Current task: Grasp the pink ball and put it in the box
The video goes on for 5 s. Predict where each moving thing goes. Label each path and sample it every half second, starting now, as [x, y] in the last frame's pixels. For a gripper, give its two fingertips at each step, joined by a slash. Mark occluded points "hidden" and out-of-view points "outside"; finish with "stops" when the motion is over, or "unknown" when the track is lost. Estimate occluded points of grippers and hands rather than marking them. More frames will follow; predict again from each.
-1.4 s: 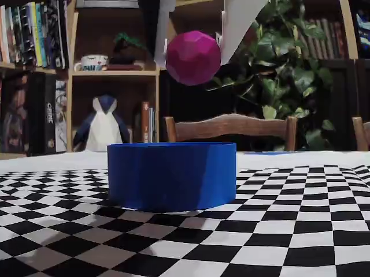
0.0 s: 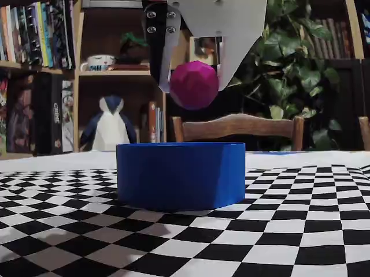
pink faceted ball: [194, 85] [194, 91] [194, 97] [194, 100] [194, 101] hidden hidden hidden hidden hidden hidden
white robot gripper: [166, 92]/[220, 90] [167, 97]/[220, 96] [168, 102]/[219, 101] [168, 105]/[219, 104] [168, 106]/[219, 105] [156, 102]/[217, 103] [135, 95]/[216, 100] [134, 84]/[214, 91] [165, 66]/[213, 73] [196, 49]/[212, 55] [209, 69]/[212, 76]

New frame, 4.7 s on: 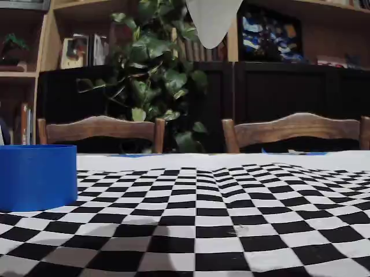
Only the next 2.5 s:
white robot gripper: [208, 42]/[211, 48] [210, 88]/[213, 95] [212, 134]/[215, 141] [213, 156]/[216, 163] [213, 161]/[215, 168] [213, 166]/[215, 174]

